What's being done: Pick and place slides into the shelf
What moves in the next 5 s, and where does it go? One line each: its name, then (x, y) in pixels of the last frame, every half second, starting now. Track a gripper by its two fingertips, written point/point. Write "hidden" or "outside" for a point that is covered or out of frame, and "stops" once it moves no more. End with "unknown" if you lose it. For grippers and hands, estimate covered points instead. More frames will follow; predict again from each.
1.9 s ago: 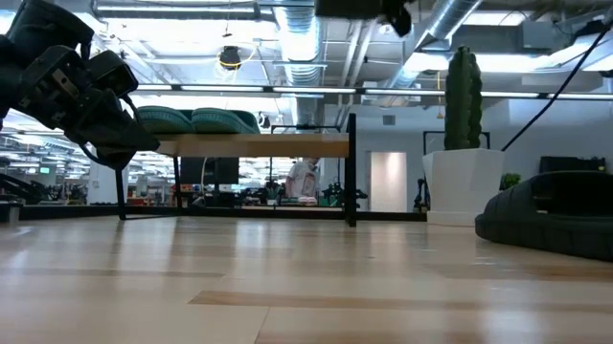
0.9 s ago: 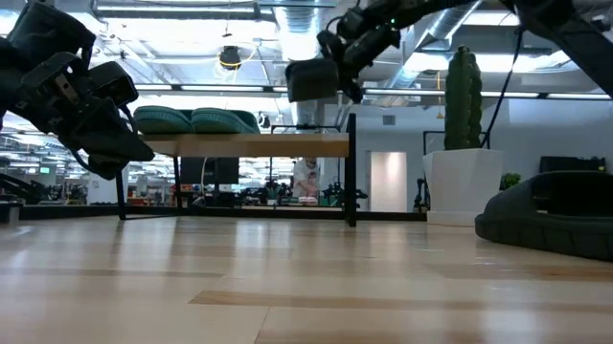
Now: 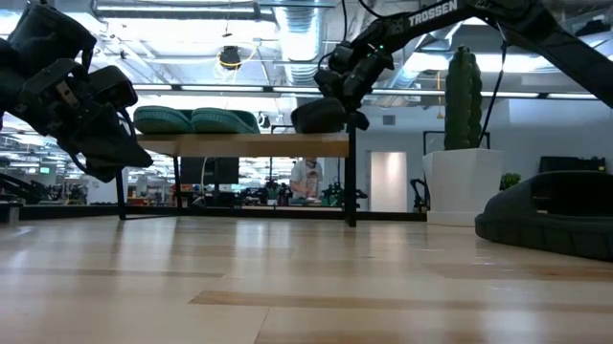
robot's right gripper: (319, 131)/(319, 131) (324, 133)/(324, 133) (321, 131)/(325, 135) (315, 125)/(325, 136) (339, 121)/(348, 123) (359, 104)/(359, 104) (355, 101)/(355, 101) (350, 99)/(350, 99) (351, 97)/(351, 97) (343, 71)/(343, 71) (378, 15)/(378, 15)

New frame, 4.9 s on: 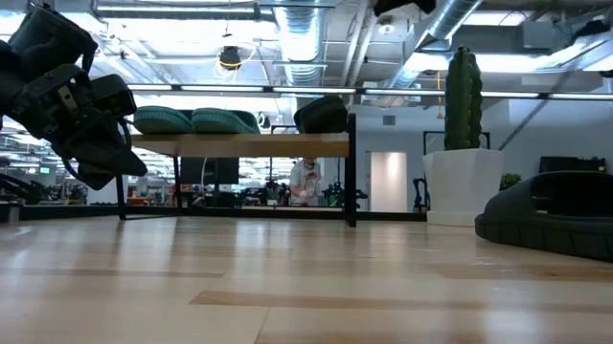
robot's right gripper: (374, 14)/(374, 14) (373, 49)/(373, 49) (358, 100)/(358, 100) (355, 105)/(355, 105) (346, 117)/(346, 117) (344, 115)/(344, 115) (344, 115)/(344, 115) (346, 116)/(346, 116) (344, 114)/(344, 114) stops

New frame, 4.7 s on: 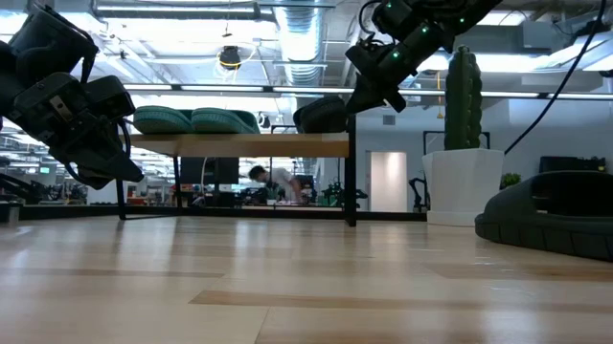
black slide sandal: (321, 116) (321, 116) (321, 116) (319, 116) (315, 117) (308, 120) (306, 120) (306, 120) (306, 120) (306, 120) (315, 117)
robot's right gripper: (343, 113)/(343, 113) (340, 109)/(340, 109) (342, 110)/(342, 110) (347, 118)/(347, 118) (339, 118)/(339, 118) (333, 122)/(333, 122) (338, 101)/(338, 101) (330, 99)/(336, 103) (318, 116)/(327, 119) (321, 121)/(324, 122) (328, 118)/(328, 118)

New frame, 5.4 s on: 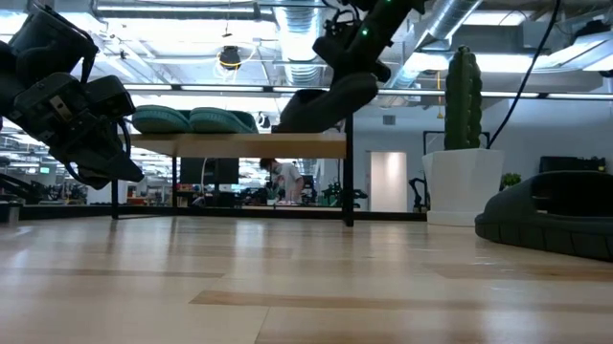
black slide sandal: (324, 106) (325, 107) (317, 113) (314, 117) (317, 117) (320, 117) stops
robot's right gripper: (329, 100)/(329, 100) (336, 99)/(336, 99) (329, 117)/(329, 117) (333, 117)/(333, 117) (343, 123)/(343, 123) (343, 122)/(343, 122) (338, 111)/(338, 111) (340, 113)/(340, 113) (337, 115)/(341, 115) (332, 114)/(344, 115) (325, 93)/(333, 93)

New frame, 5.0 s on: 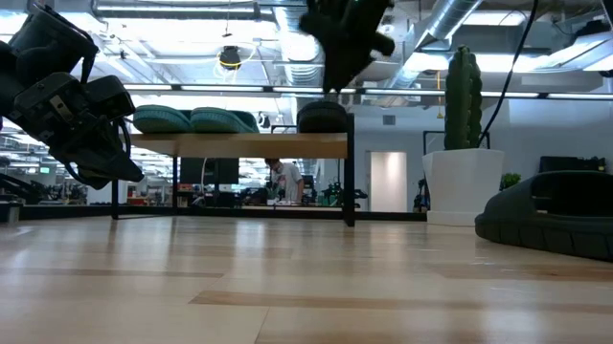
black slide sandal: (554, 216) (554, 216) (554, 216) (553, 216) (552, 216) (548, 208) (531, 170) (514, 132) (478, 93) (365, 52) (293, 30)
robot's right gripper: (325, 93)/(333, 93) (431, 52)/(430, 53) (550, 70)/(551, 70) (598, 182)/(601, 167) outside (583, 188)/(579, 170) (551, 206)/(549, 188) (544, 183)/(544, 183) (421, 111)/(421, 111) (331, 15)/(331, 15) (297, 26)/(297, 26)

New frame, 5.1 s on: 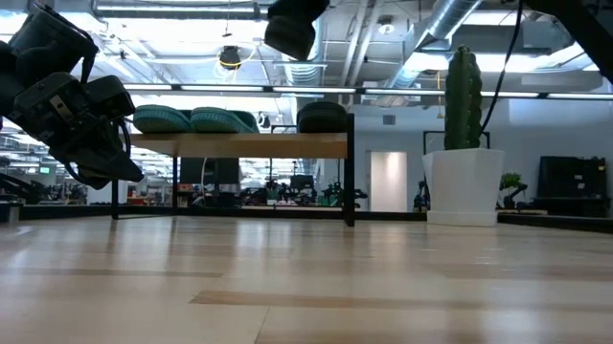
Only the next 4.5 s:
black slide sandal: (290, 32) (273, 61) (270, 77) (273, 88) (275, 94) (277, 98) (277, 100) (276, 103) (274, 109) (271, 110)
robot's right gripper: (298, 31)/(298, 31) (283, 61)/(283, 61) (283, 75)/(283, 75) (285, 88)/(285, 88) (291, 98)/(291, 98) (293, 102)/(293, 102) (290, 109)/(292, 108) (288, 110)/(293, 108) (284, 111)/(295, 105) (278, 98)/(290, 90)

